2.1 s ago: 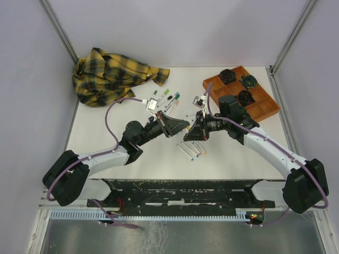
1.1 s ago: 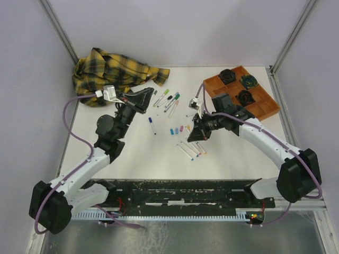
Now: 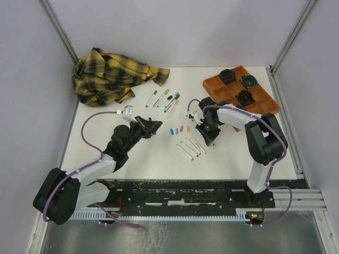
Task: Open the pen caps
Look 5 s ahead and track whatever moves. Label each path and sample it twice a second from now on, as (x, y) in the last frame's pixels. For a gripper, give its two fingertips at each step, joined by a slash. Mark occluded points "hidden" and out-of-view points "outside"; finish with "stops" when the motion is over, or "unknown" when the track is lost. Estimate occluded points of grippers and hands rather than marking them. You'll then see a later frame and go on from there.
white marker with black tip: (210, 139) (205, 143) stops
robot's left gripper: (161, 122)/(161, 122) (160, 125)/(160, 125) (163, 127)/(163, 127) (176, 133)/(176, 133) (189, 132)/(189, 132) (196, 127)/(196, 127) (195, 128)/(196, 128) (192, 129)/(196, 129) (187, 123)/(191, 123) (161, 126)/(169, 126) (148, 128)/(159, 127)
robot's right gripper: (208, 144)/(209, 144) (205, 146)/(206, 144) (204, 146)/(206, 144) (204, 138)/(207, 136) (212, 130)/(215, 128) (219, 125)/(222, 122) (220, 124)/(224, 122) (221, 124)/(224, 121) (220, 123)/(224, 121) (218, 124)/(221, 122) (217, 124)/(220, 122)

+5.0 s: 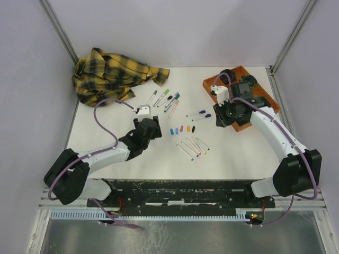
white marker with blue tip: hidden hidden hidden hidden (158, 126) (180, 126) (185, 123) (185, 121) (188, 122) stops
blue marker cap: hidden hidden hidden hidden (158, 118) (181, 115) (184, 112) (183, 111) (187, 112) stops
robot's left gripper: (148, 128)/(159, 127) (146, 130)/(157, 129) (151, 128)/(157, 127) (154, 127)/(154, 127) (158, 127)/(158, 127) (181, 127)/(181, 127) (185, 124)/(185, 124) (185, 123)/(185, 123) (188, 124)/(188, 124) (190, 124)/(190, 124) (182, 119)/(188, 122)
robot's right gripper: (217, 124)/(220, 122) (217, 124)/(220, 122) (217, 124)/(220, 122) (216, 125)/(219, 123) (207, 129)/(209, 127) (195, 132)/(197, 129) (190, 126)/(190, 123) (186, 135)/(186, 131) (186, 136)/(186, 133) stops

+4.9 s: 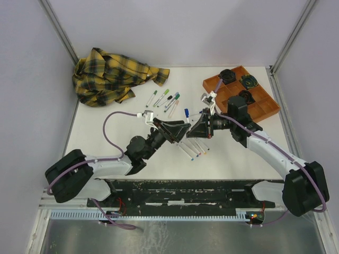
white marker with blue tip: (189, 123) (190, 124) (190, 126) (190, 126) (190, 126) (190, 127) (190, 129) (190, 128) (190, 127) (191, 129) (198, 129)
blue marker cap: (186, 113) (187, 114) (187, 116) (187, 116) (186, 117) (186, 118) (186, 119) (186, 118) (186, 117) hidden (161, 98)
robot's left gripper: (184, 121)/(190, 123) (188, 123)/(191, 125) (192, 125)/(192, 125) (192, 125)/(192, 125) (191, 124)/(191, 124) (185, 121)/(188, 123) (186, 118)/(188, 120) (189, 119)/(190, 119) (188, 116)/(188, 116) (164, 74)/(165, 74) (161, 95)/(162, 95)
robot's right gripper: (187, 134)/(187, 134) (189, 137)/(189, 137) (190, 139)/(190, 139) (188, 137)/(188, 134) (187, 134)/(187, 134) (188, 136)/(188, 136) (188, 138)/(188, 138) (189, 138)/(189, 138) (188, 137)/(188, 137) (187, 136)/(187, 136) (199, 134)/(199, 134)

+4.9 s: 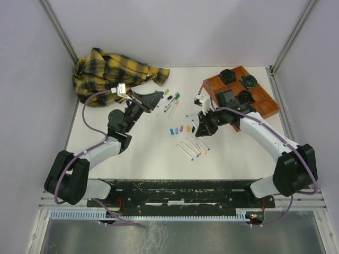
white marker with blue tip: (197, 129) (209, 133) (210, 137) (210, 138) (208, 140) stops
blue marker cap: (162, 96) (154, 119) (147, 129) (146, 131) (146, 131) (148, 131) (158, 134) hidden hidden hidden hidden
robot's left gripper: (162, 92)/(162, 92) (153, 116)/(154, 115) (146, 125)/(147, 125) (146, 126)/(146, 126) (145, 126)/(146, 126) (147, 127)/(147, 127) (156, 131)/(157, 131) (180, 126)/(181, 125) (196, 123)/(197, 122) (197, 127)/(198, 127) (198, 127)/(199, 127)
robot's right gripper: (197, 134)/(197, 134) (209, 139)/(209, 139) (211, 143)/(211, 143) (210, 144)/(211, 143) (210, 144)/(212, 143) (209, 142)/(212, 140) (210, 133)/(213, 131) (216, 122)/(219, 121) (223, 118)/(226, 117) stops

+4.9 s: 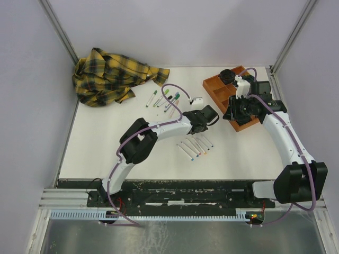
white marker with blue cap: hidden hidden hidden (196, 113) (196, 113) (196, 113) (194, 111) (187, 105) (180, 116) (177, 125) (178, 129)
robot's left gripper: (198, 127)/(199, 127) (198, 127)/(200, 127) (198, 126)/(200, 126) (187, 114)/(193, 116) (186, 107)/(193, 112) (190, 112)/(193, 115) (192, 113)/(192, 113) (183, 111)/(183, 111) (178, 120)/(178, 120) (177, 130)/(177, 130) (179, 133)/(179, 133)
robot's right gripper: (224, 117)/(228, 116) (224, 117)/(228, 116) (224, 117)/(228, 116) (224, 117)/(228, 116) (224, 117)/(228, 116) (224, 117)/(228, 117) (224, 117)/(227, 117) (218, 122)/(221, 120) (213, 124)/(214, 123) (210, 125)/(211, 123) (206, 125)/(207, 122)

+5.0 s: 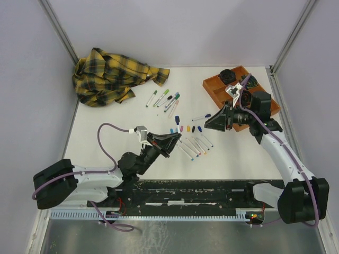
white marker with blue cap: (179, 129) (187, 128) (193, 126) (194, 127) (194, 128) (195, 129) (195, 130) (195, 131) (195, 131) (195, 129) (194, 119)
robot's left gripper: (180, 133)/(180, 133) (188, 132)/(188, 132) (194, 132)/(194, 132) (196, 131)/(196, 131) (196, 131)/(196, 131) (186, 133)/(192, 139) (182, 119)/(190, 123) (191, 122)/(196, 125) (197, 123)/(197, 123) (196, 120)/(196, 120) (193, 108)/(193, 108)
robot's right gripper: (205, 125)/(206, 122) (197, 125)/(197, 120) (192, 128)/(192, 123) (191, 129)/(191, 127) (191, 128)/(191, 128) (191, 129)/(191, 129) (192, 132)/(192, 132) (192, 133)/(192, 133) (192, 133)/(192, 133) (192, 134)/(192, 133) (190, 124)/(190, 124)

